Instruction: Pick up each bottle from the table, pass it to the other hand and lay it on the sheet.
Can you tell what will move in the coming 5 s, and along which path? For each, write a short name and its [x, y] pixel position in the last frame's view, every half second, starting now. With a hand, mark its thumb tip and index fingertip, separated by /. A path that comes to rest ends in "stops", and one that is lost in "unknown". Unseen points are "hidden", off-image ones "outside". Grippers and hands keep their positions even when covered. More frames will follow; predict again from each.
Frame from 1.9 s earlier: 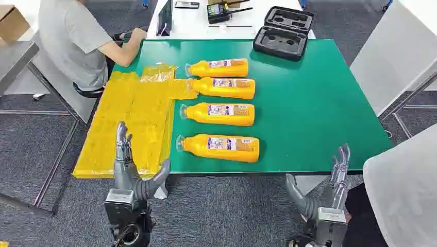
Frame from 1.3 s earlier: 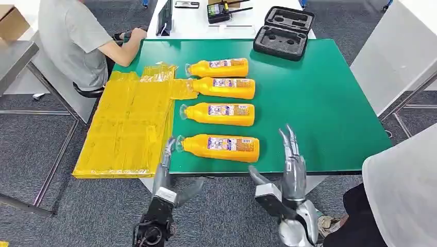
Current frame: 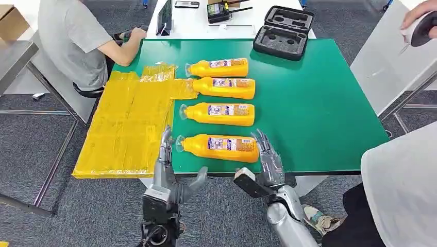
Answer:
orange detergent bottle: [221, 147] [221, 147] [221, 147] [221, 147] [221, 147] [219, 144] [219, 143] [217, 140] [221, 131] [231, 123] [214, 134]
left robot hand: [205, 168]/[169, 127] [168, 147]/[126, 117] [165, 145]/[122, 117] [165, 145]/[122, 117] [166, 145]/[123, 118] [168, 145]/[126, 117] [168, 145]/[126, 118] [168, 145]/[128, 118] [170, 146]/[133, 119] [178, 150]/[147, 125] [188, 158]/[164, 134]
right robot hand: [238, 170]/[252, 133] [230, 166]/[244, 128] [224, 164]/[236, 127] [224, 164]/[234, 126] [225, 164]/[236, 127] [229, 158]/[239, 132] [229, 158]/[240, 132] [230, 159]/[240, 133] [232, 157]/[243, 131] [234, 154]/[248, 130] [221, 164]/[234, 136]
operator's right hand: [430, 35]/[401, 28] [434, 37]/[405, 29] [419, 40]/[390, 33] [411, 40]/[385, 33] [400, 46]/[382, 42] [397, 45]/[380, 42] [419, 29]/[400, 28] [433, 17]/[416, 16] [436, 19]/[425, 20] [436, 29]/[427, 39] [436, 36]/[425, 48]

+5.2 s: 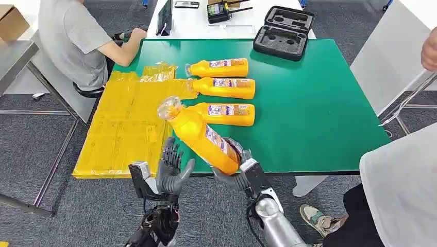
orange detergent bottle: [203, 140] [200, 141] [204, 141] [199, 145] [193, 150] [192, 151] [195, 150] [196, 150] [197, 151] [184, 144] [164, 129]
left robot hand: [193, 160]/[171, 138] [203, 166]/[182, 143] [203, 166]/[182, 142] [201, 165]/[179, 145] [202, 164]/[177, 148] [203, 164]/[178, 149] [202, 161]/[180, 149] [203, 162]/[181, 149] [204, 163]/[181, 148] [194, 155]/[166, 140] [176, 142]/[148, 121]
right robot hand: [213, 169]/[224, 139] [213, 170]/[223, 140] [216, 170]/[227, 140] [213, 173]/[223, 143] [208, 177]/[218, 148] [208, 180]/[217, 151] [208, 181]/[218, 151] [208, 181]/[219, 149] [207, 183]/[222, 144] stops
operator's right hand: [436, 38]/[423, 50] [435, 35]/[420, 46] [435, 41]/[421, 53] [436, 52]/[422, 65] [436, 54]/[421, 68] [436, 54]/[421, 69] [435, 51]/[422, 66] [434, 49]/[418, 68] [434, 52]/[414, 70] stops

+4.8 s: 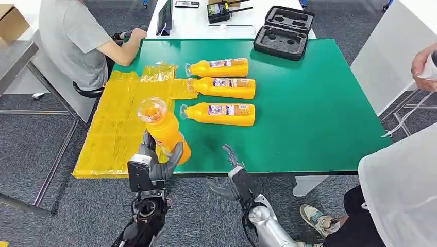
orange detergent bottle: [166, 133] [161, 123] [135, 113] [128, 109] [140, 119] [145, 129] [139, 135] [137, 138] stops
left robot hand: [181, 144]/[147, 130] [169, 139]/[149, 108] [147, 127]/[135, 96] [142, 121]/[130, 91] [150, 131]/[148, 104] [152, 140]/[157, 115] [146, 147]/[150, 122] [145, 150]/[149, 126] [143, 154]/[147, 127] [141, 155]/[146, 123] [147, 154]/[145, 121]
right robot hand: [208, 183]/[224, 146] [204, 185]/[221, 147] [201, 183]/[217, 146] [198, 181]/[215, 143] [195, 182]/[213, 142] [191, 186]/[208, 142] [183, 196]/[197, 147] [182, 198]/[195, 149] [186, 194]/[201, 146] [183, 196]/[199, 147] [187, 194]/[205, 145]
operator's right hand: [434, 55]/[412, 72] [434, 53]/[414, 70] [436, 55]/[429, 66] outside outside outside outside outside outside outside outside
operator's left hand: outside [436, 96]/[430, 99] [386, 96]/[360, 104] [355, 87]/[333, 98] [334, 104]/[312, 115] [315, 115]/[294, 127] [305, 118]/[283, 130] [302, 121]/[281, 133] [305, 117]/[283, 129] [320, 108]/[299, 121] [436, 118]/[430, 130]

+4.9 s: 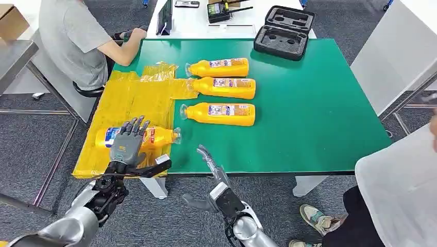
orange detergent bottle: [136, 138] [136, 138] [136, 138] [134, 100] [136, 72] [144, 63] stops
orange detergent bottle: [220, 114] [220, 114] [220, 114] [220, 111] [221, 110] [223, 111] [221, 141] [223, 143] stops
left robot hand: [145, 154]/[149, 121] [158, 151]/[130, 119] [147, 150]/[111, 124] [149, 157]/[117, 131] [147, 160]/[123, 135] [142, 158]/[128, 134] [163, 161]/[135, 134] [168, 164]/[139, 134] [177, 162]/[150, 130] [185, 160]/[161, 126] [194, 158]/[171, 122]
right robot hand: [183, 197]/[199, 147] [204, 184]/[231, 138] [245, 171]/[294, 130] [272, 171]/[320, 135] [298, 177]/[343, 139] [322, 187]/[363, 141] [311, 181]/[338, 139] [295, 178]/[315, 141] [280, 172]/[298, 134] [266, 167]/[281, 128] [251, 161]/[264, 121]
seated person's right hand: [139, 30]/[146, 33] [138, 29]/[145, 33] [160, 42]/[167, 46] [132, 57]/[132, 63] [139, 72]/[135, 80] [194, 94]/[193, 107] [189, 128]/[188, 139] [186, 101]/[190, 108] [165, 78]/[169, 81] [144, 54]/[148, 55] [123, 31]/[128, 28]
operator's left hand: [436, 116]/[432, 126] [436, 128]/[424, 145] outside outside outside outside outside outside outside outside outside

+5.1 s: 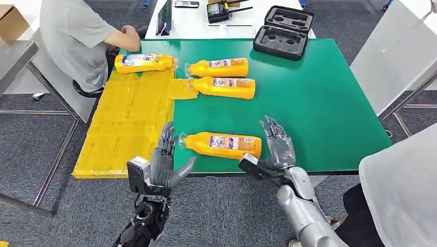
orange detergent bottle: [223, 145] [223, 145] [223, 143] [222, 145] [222, 145] [221, 145] [220, 144] [219, 140] [219, 136] [227, 126] [212, 122]
left robot hand: [195, 158]/[171, 122] [196, 157]/[173, 121] [197, 157]/[174, 122] [199, 157]/[177, 121] [201, 158]/[178, 121] [200, 158]/[178, 121] [200, 158]/[177, 121] [195, 154]/[171, 119] [188, 148]/[160, 114] [178, 143]/[144, 114] [185, 151]/[162, 126]
right robot hand: [249, 161]/[261, 121] [236, 158]/[245, 119] [236, 156]/[244, 119] [232, 157]/[236, 123] [235, 160]/[241, 131] [234, 160]/[239, 131] [233, 158]/[238, 132] [233, 157]/[238, 132] [234, 156]/[240, 130] [240, 148]/[249, 123] [228, 147]/[237, 121]
operator's right hand: outside [436, 14]/[411, 8] [435, 31]/[401, 27] [433, 40]/[399, 36] [427, 45]/[393, 41] [423, 46]/[395, 44] [417, 51]/[392, 49] [418, 40]/[395, 39] [423, 19]/[402, 19] [433, 8]/[416, 10] [434, 14]/[418, 20]

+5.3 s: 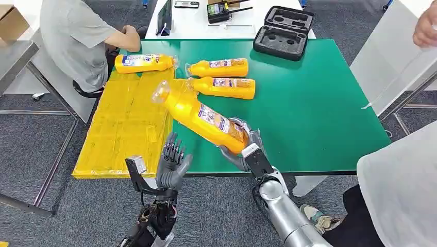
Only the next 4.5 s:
orange detergent bottle: [203, 120] [199, 124] [195, 133] [192, 133] [183, 136] [171, 139] [169, 141] [170, 144] [183, 139] [196, 130]
left robot hand: [190, 156]/[173, 133] [190, 156]/[173, 133] [192, 155]/[171, 134] [193, 157]/[169, 133] [195, 157]/[170, 131] [197, 157]/[173, 128] [192, 154]/[176, 125] [177, 151]/[176, 124] [165, 150]/[175, 130] [176, 152]/[174, 132]
right robot hand: [221, 147]/[231, 119] [217, 150]/[226, 121] [213, 159]/[221, 131] [208, 161]/[216, 133] [201, 166]/[208, 134] [194, 171]/[199, 135] [192, 171]/[197, 137] [195, 170]/[200, 139] [206, 165]/[211, 135] [214, 157]/[222, 128]
operator's right hand: [435, 17]/[419, 26] [430, 29]/[408, 45] [434, 38]/[408, 57] outside outside outside outside outside [436, 19]/[427, 33] [436, 30]/[424, 46]

